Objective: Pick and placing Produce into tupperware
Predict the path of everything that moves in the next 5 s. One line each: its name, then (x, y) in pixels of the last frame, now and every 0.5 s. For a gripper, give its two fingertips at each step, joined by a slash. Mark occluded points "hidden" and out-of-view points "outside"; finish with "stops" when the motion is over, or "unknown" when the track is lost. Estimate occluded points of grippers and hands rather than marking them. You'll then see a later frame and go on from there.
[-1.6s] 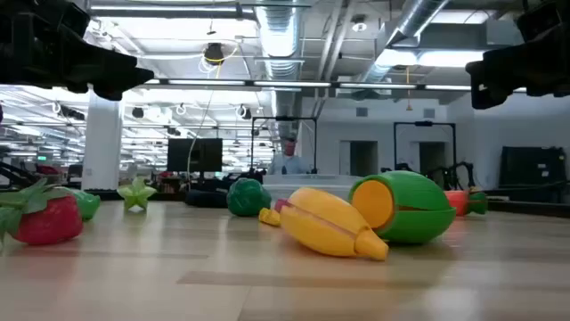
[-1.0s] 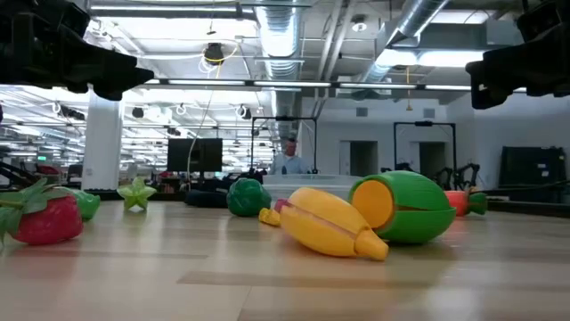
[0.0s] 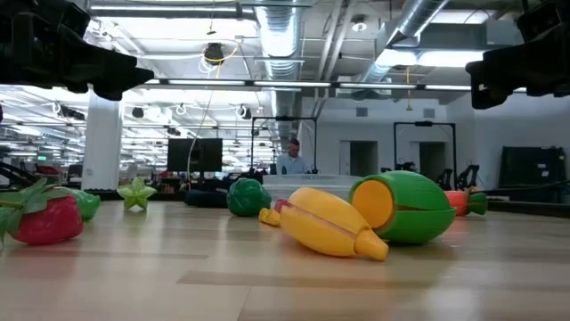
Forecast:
robot's left gripper: (152, 77)/(136, 66) (152, 77)/(136, 67) (152, 77)/(136, 67) (152, 80)/(136, 63) (152, 81)/(136, 61) (151, 83)/(134, 58) (152, 83)/(136, 60) (155, 79)/(145, 72) (156, 80)/(148, 74) (158, 96)/(152, 94) (157, 100)/(155, 100)
robot's right gripper: (483, 59)/(467, 67) (482, 59)/(467, 67) (482, 59)/(467, 66) (482, 59)/(467, 67) (482, 57)/(467, 65) (480, 40)/(467, 56) (474, 38)/(461, 52) (461, 41)/(452, 56) (453, 78)/(446, 84) (448, 125)/(450, 129) (429, 112)/(433, 121)

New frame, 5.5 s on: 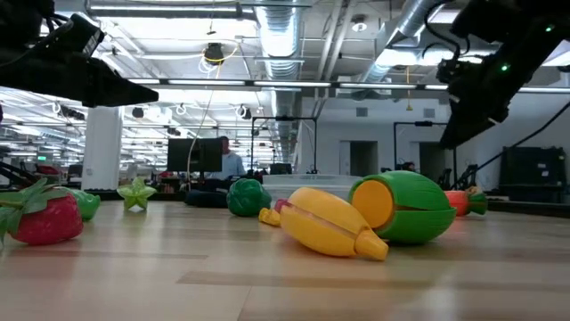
orange toy carrot with green top: (458, 202) (458, 202) (458, 202) (459, 202) (458, 202) (457, 202) (456, 202) (450, 197) (421, 164) (386, 144) (350, 129)
robot's right gripper: (441, 148)/(448, 148) (446, 175)/(452, 172) (441, 188)/(450, 185) (450, 205)/(459, 201) (451, 209)/(458, 205) (448, 208)/(455, 205) (448, 207)/(454, 204) (447, 206)/(452, 203) (421, 168)/(426, 169) (379, 121)/(384, 125) (343, 128)/(349, 132)

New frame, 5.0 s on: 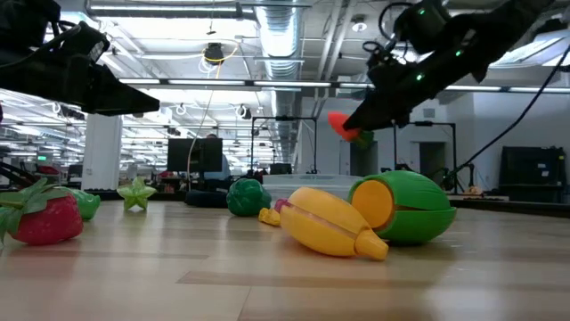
orange toy carrot with green top: (350, 129) (331, 146) (329, 159) (333, 168) (331, 182) (328, 193) stops
robot's left gripper: (158, 110)/(156, 107) (158, 110)/(156, 107) (158, 109)/(156, 107) (158, 109)/(156, 107) (158, 109)/(156, 107) (158, 109)/(156, 107) (158, 109)/(156, 108) (158, 110)/(156, 107) (156, 139)/(144, 140) (148, 137)/(142, 135) (129, 157)/(142, 145)
robot's right gripper: (343, 128)/(349, 132) (322, 146)/(328, 150) (322, 160)/(329, 164) (328, 170)/(335, 172) (328, 170)/(335, 172) (327, 169)/(336, 172) (341, 154)/(344, 156) (392, 146)/(389, 150) (431, 157)/(423, 163) (428, 160)/(421, 165) (429, 161)/(420, 165)

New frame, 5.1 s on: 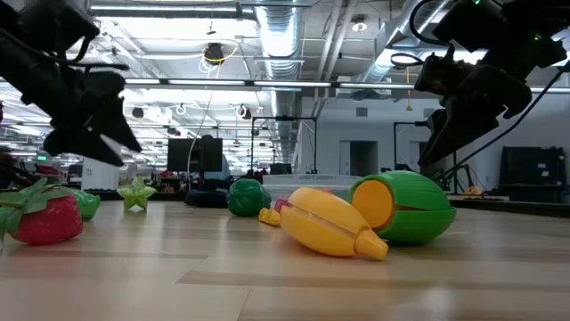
light green toy starfruit: (136, 194) (136, 194) (143, 194) (148, 194) (153, 194) (158, 194) (160, 194) (160, 194) (162, 194) (168, 194) (171, 194)
robot's left gripper: (123, 165)/(138, 152) (113, 182)/(131, 173) (122, 190)/(140, 181) (135, 188)/(151, 179) (136, 190)/(136, 187) (128, 189)/(120, 193) (151, 168)/(143, 177) (163, 164)/(149, 173) (166, 175)/(151, 182) (171, 204)/(157, 213) (181, 197)/(169, 203)

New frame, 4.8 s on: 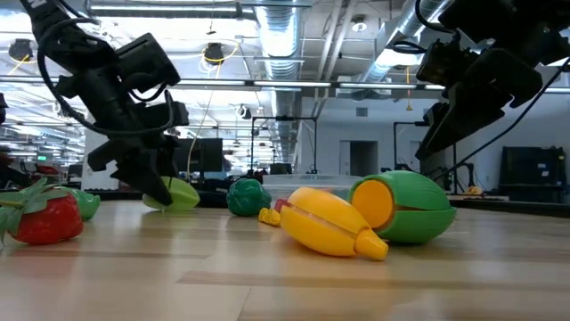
light green toy starfruit: (171, 194) (170, 194) (171, 193) (193, 176) (238, 121) (258, 103) (281, 124) (305, 149) (301, 155) (297, 159) (295, 167)
robot's left gripper: (182, 196)/(169, 204) (180, 197)/(170, 203) (180, 197)/(171, 203) (205, 178)/(197, 181) (250, 119)/(247, 121) (261, 100)/(262, 102) (285, 122)/(290, 126) (311, 149)/(315, 153) (303, 155)/(308, 156) (300, 160)/(304, 160) (299, 162)/(303, 162)

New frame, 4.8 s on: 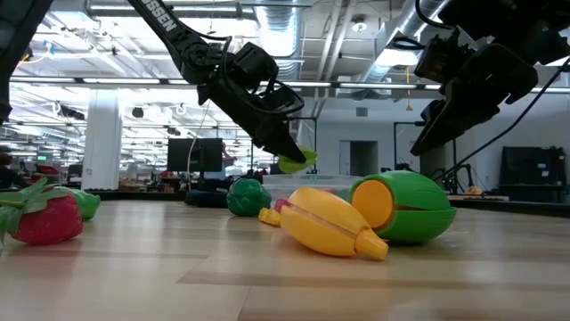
light green toy starfruit: (297, 160) (293, 177) (289, 192) stops
robot's left gripper: (299, 161)/(303, 161) (299, 161)/(303, 162) (300, 160)/(305, 160) (306, 157)/(302, 152) (311, 138)/(301, 129) (296, 67)/(277, 54) (223, 18)/(203, 5) (177, 1)/outside (177, 13)/outside (177, 18)/(160, 5) (177, 20)/(160, 6)
robot's right gripper: (423, 146)/(413, 153) (423, 146)/(413, 153) (425, 149)/(415, 156) (421, 172)/(415, 175) (429, 178)/(422, 182) (430, 176)/(423, 180) (425, 197)/(419, 198) (414, 212)/(410, 211) (411, 214)/(409, 213) (410, 213)/(408, 212) (405, 206)/(403, 205)

